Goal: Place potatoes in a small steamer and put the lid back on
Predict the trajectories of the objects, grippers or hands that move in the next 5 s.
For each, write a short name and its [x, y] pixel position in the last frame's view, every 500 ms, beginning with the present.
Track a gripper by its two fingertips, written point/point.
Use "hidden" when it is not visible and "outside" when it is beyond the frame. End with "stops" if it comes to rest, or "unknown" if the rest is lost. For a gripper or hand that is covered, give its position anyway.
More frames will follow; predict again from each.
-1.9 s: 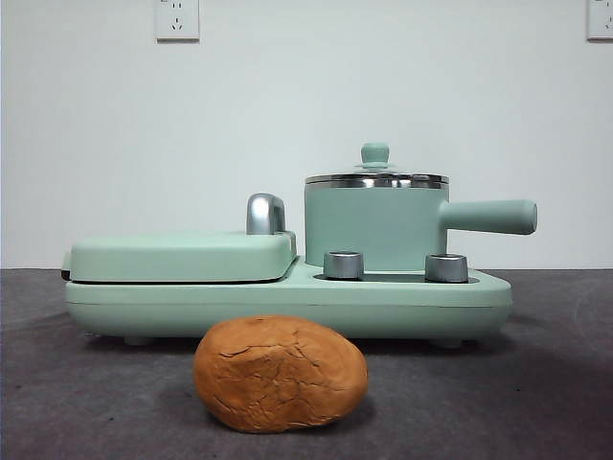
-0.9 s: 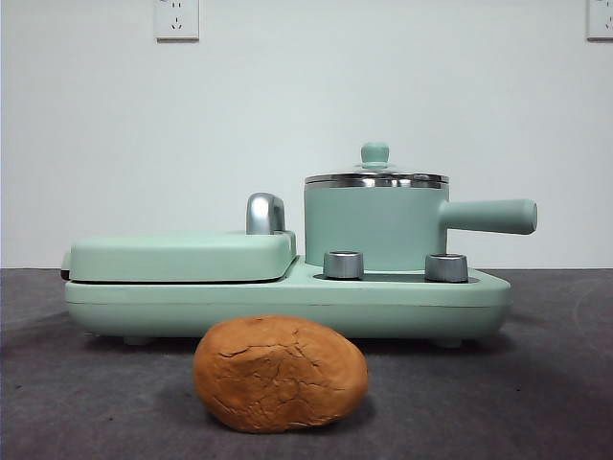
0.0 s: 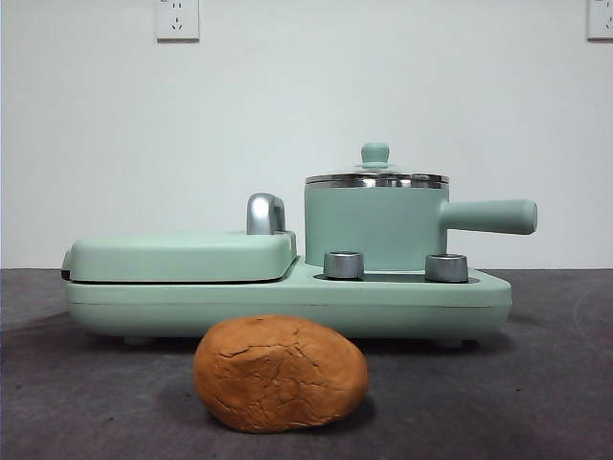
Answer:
glass lid with green knob: [376, 171] [376, 171] [376, 171] [376, 171] [376, 171] [376, 171] [376, 171] [376, 171] [377, 166] [367, 129] [302, 91]
left gripper: outside [10, 48]/[15, 39] [22, 41]/[43, 23] [145, 80]/[175, 63] [259, 106]/[294, 92] [337, 113]/[371, 102] [359, 144]/[392, 137] [373, 158]/[392, 155] [378, 154]/[394, 151] [368, 113]/[383, 110] [299, 67]/[319, 62]
right gripper: outside [607, 49]/[611, 55] [591, 42]/[600, 53] [587, 39]/[597, 49] [585, 36]/[595, 47] [585, 36]/[595, 47] [585, 36]/[595, 47] [585, 36]/[595, 47] [585, 36]/[595, 47] [585, 36]/[595, 47] [581, 33]/[590, 43]

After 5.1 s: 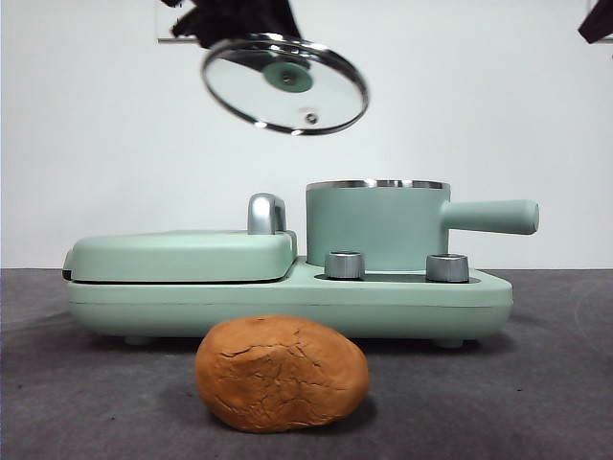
glass lid with green knob: [285, 83] [227, 53] [159, 53] [148, 53] stops
brown potato: [280, 374] [280, 374] [280, 374] [280, 374] [326, 308] [431, 122] [396, 119] [370, 157] hidden hidden hidden
left gripper: [282, 57]/[303, 53] [224, 24]/[248, 21] [158, 24]/[187, 21] [145, 23]/[176, 21] stops
right gripper: [579, 32]/[589, 42] [491, 112]/[516, 133] [349, 211]/[378, 218] [297, 336]/[329, 324] [319, 314]/[357, 300] [415, 108]/[469, 110] [381, 109]/[428, 112] [358, 152]/[395, 150] [362, 200]/[390, 198] [357, 203]/[392, 201] [389, 174]/[432, 178]

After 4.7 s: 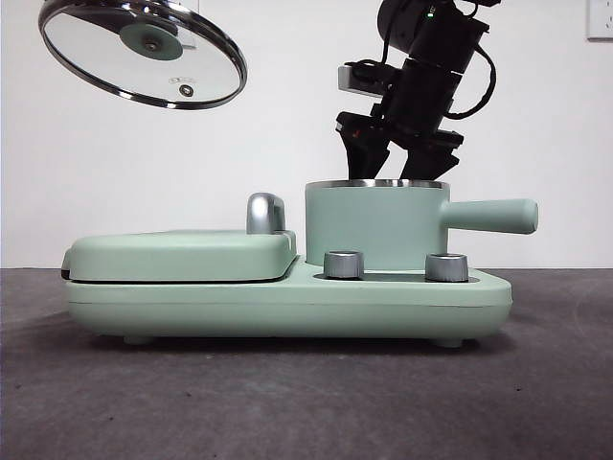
glass lid with green knob: [144, 51] [144, 50] [145, 50] [226, 72] [301, 108] [351, 139] [366, 158] [375, 166] stops
left gripper: [141, 21]/[171, 19] [142, 21]/[172, 19] [143, 20]/[174, 18] [224, 45]/[249, 42] [299, 85]/[320, 81] [350, 120]/[367, 116] [366, 145]/[382, 140] [375, 156]/[391, 152] [377, 159]/[393, 155] stops
right gripper: [352, 202]/[395, 201] [421, 148]/[465, 158] [491, 94]/[537, 114] [582, 45]/[598, 54] outside outside outside outside outside outside outside

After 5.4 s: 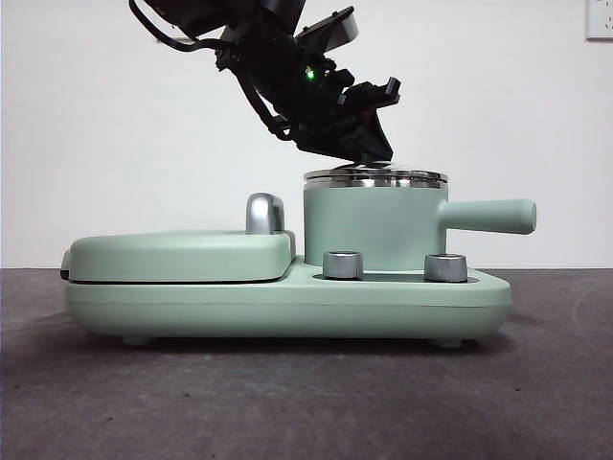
left gripper: [376, 161]/[392, 156] [376, 161]/[392, 156] [371, 162]/[388, 156] [360, 162]/[390, 158] [349, 156]/[378, 149] [301, 116]/[331, 98] [230, 134]/[263, 110] [132, 144]/[157, 127] [104, 137]/[115, 127] outside outside
right gripper: outside outside outside outside outside outside [543, 98]/[593, 129] [482, 131]/[524, 156] [479, 143]/[497, 155] [480, 142]/[491, 150] [480, 142]/[490, 150]

